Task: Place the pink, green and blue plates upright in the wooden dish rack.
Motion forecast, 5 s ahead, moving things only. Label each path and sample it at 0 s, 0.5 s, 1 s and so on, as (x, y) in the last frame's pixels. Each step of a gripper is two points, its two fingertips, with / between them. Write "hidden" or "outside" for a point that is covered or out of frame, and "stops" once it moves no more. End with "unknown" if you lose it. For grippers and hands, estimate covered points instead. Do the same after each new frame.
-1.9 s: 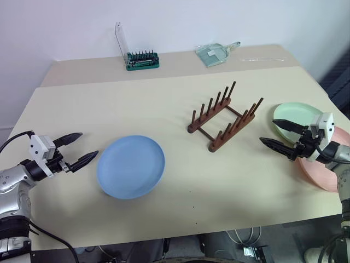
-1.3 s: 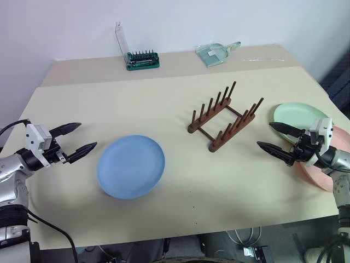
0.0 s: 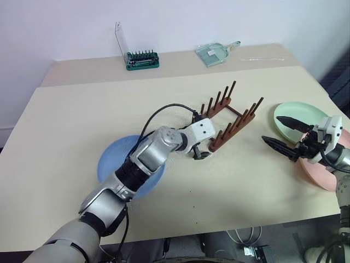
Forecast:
wooden dish rack: (225, 119) (225, 119) (226, 119) (230, 115) (231, 108) (236, 117) (237, 129) stops
left gripper: (201, 137)/(211, 154) (208, 139)/(218, 155) (212, 138)/(221, 151) (215, 139)/(219, 145) (211, 135)/(213, 139) (211, 141)/(213, 146) (210, 147)/(212, 155) (203, 145)/(207, 157) (186, 117)/(192, 129) (213, 130)/(214, 132) (221, 145)/(221, 147)
right gripper: (276, 117)/(261, 136) (278, 120)/(264, 139) (280, 128)/(267, 147) (281, 128)/(267, 148) (281, 126)/(267, 146) (283, 128)/(270, 148) (287, 130)/(273, 151) (287, 129)/(273, 150) (284, 130)/(274, 145) (273, 143)/(273, 145) (263, 147)/(263, 149)

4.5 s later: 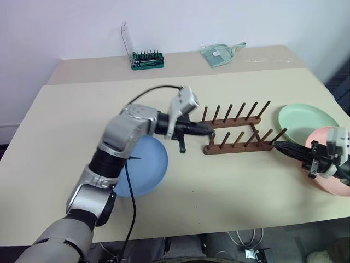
wooden dish rack: (237, 131) (239, 130) (240, 127) (240, 124) (236, 118) (233, 112) stops
left gripper: (213, 130)/(214, 132) (221, 145)/(221, 147) (226, 145)/(227, 147) (228, 143)/(228, 145) (225, 137)/(225, 139) (220, 132)/(221, 134) (212, 136)/(213, 138) (201, 137)/(202, 140) (179, 118)/(183, 128) (158, 100)/(164, 117) (151, 90)/(159, 110)
right gripper: (273, 143)/(273, 145) (263, 147)/(263, 149) (255, 147)/(254, 149) (249, 144)/(249, 146) (246, 136)/(245, 138) (243, 131)/(242, 133) (244, 134)/(243, 136) (250, 130)/(248, 134) (262, 120)/(254, 128) (274, 109)/(260, 122) (302, 115)/(283, 129)

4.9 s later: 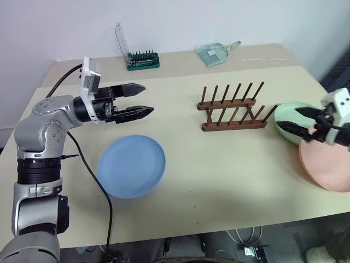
pink plate: (332, 158) (332, 158) (332, 158) (332, 158) (337, 149) (332, 100) (303, 51) (288, 63) (288, 69) (287, 71) (284, 70)
left gripper: (146, 88)/(154, 109) (170, 96)/(174, 117) (180, 100)/(180, 128) (183, 101)/(182, 133) (183, 99)/(183, 132) (181, 95)/(182, 127) (171, 88)/(176, 120) (162, 86)/(169, 119) (161, 87)/(168, 120) stops
right gripper: (295, 109)/(276, 123) (324, 138)/(305, 152) (321, 164)/(301, 176) (313, 168)/(297, 179) (319, 160)/(316, 163) (325, 110)/(324, 112) (313, 50)/(311, 51) (306, 57)/(304, 58) (305, 63)/(302, 64) (303, 65)/(301, 66) (300, 65)/(298, 67)

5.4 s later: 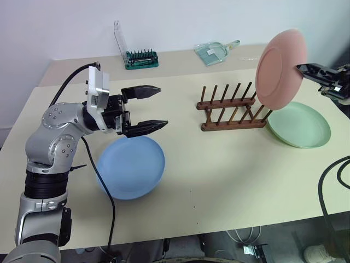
pink plate: (281, 70) (275, 83) (278, 88) (280, 91) (281, 94) (277, 93) stops
green plate: (299, 125) (299, 125) (299, 125) (299, 125) (299, 125) (295, 123) (295, 123) (317, 121) hidden (320, 0) (294, 28)
left gripper: (161, 90)/(168, 122) (162, 90)/(169, 123) (163, 90)/(170, 122) (165, 90)/(172, 122) (168, 90)/(174, 122) (169, 91)/(174, 123) (186, 107)/(191, 141) (185, 107)/(190, 140) (184, 105)/(189, 138) (182, 98)/(188, 130) (180, 96)/(188, 128)
right gripper: (298, 65)/(296, 67) (289, 72)/(286, 74) (300, 75)/(287, 83) (317, 81)/(294, 95) (322, 85)/(302, 98) (305, 127)/(294, 145) (294, 136)/(284, 147) (302, 134)/(300, 136) outside outside outside

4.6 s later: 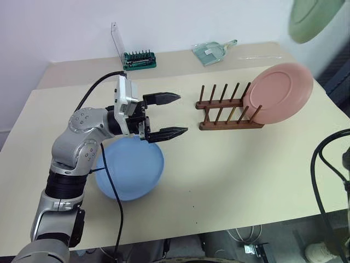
green plate: (320, 0) (287, 35) (273, 51) (270, 55) (266, 60) (263, 62) (262, 58) (261, 63) (260, 60) (257, 66) (254, 76)
right gripper: outside (294, 36)/(291, 37) (293, 38)/(290, 39) (289, 43)/(287, 44) (286, 48)/(283, 49) (282, 49)/(280, 51) (281, 45)/(278, 47) (278, 50)/(276, 52) (278, 47)/(276, 49) (277, 51)/(274, 52) (275, 58)/(272, 61)

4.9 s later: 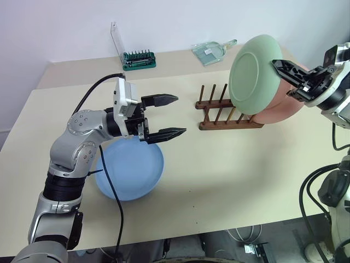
green plate: (255, 75) (249, 82) (243, 90) stops
blue plate: (131, 167) (131, 167) (131, 167) (131, 167) (131, 167) (131, 167) (130, 169) (131, 102) (134, 45) (145, 19) (170, 22)
left gripper: (179, 98)/(186, 129) (176, 99)/(184, 129) (173, 99)/(182, 129) (107, 110)/(124, 120) (91, 135)/(107, 136) (91, 162)/(109, 161) (99, 165)/(104, 165) (101, 112)/(106, 111) (118, 76)/(118, 73) (134, 59)/(131, 56) (152, 62)/(150, 59)
right gripper: (274, 60)/(271, 62) (278, 49)/(274, 55) (282, 37)/(276, 49) (239, 93)/(239, 120) (225, 108)/(226, 135) (222, 108)/(224, 134) (225, 108)/(226, 134) (224, 100)/(221, 128) (196, 69)/(193, 102) (179, 54)/(177, 82) (181, 61)/(181, 78)

